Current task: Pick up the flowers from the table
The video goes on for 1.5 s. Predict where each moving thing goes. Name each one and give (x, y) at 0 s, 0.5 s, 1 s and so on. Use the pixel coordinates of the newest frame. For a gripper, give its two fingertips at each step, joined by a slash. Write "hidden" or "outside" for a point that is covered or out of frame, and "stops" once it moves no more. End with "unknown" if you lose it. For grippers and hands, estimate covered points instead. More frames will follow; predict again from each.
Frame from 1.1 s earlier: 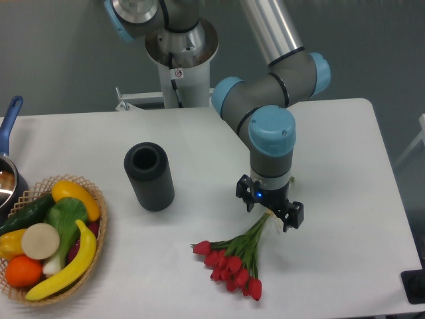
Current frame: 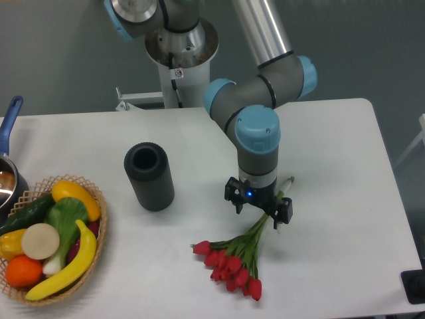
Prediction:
robot gripper: (238, 213)/(276, 229) (235, 225)/(271, 242) (238, 235)/(262, 247) (244, 239)/(256, 244)

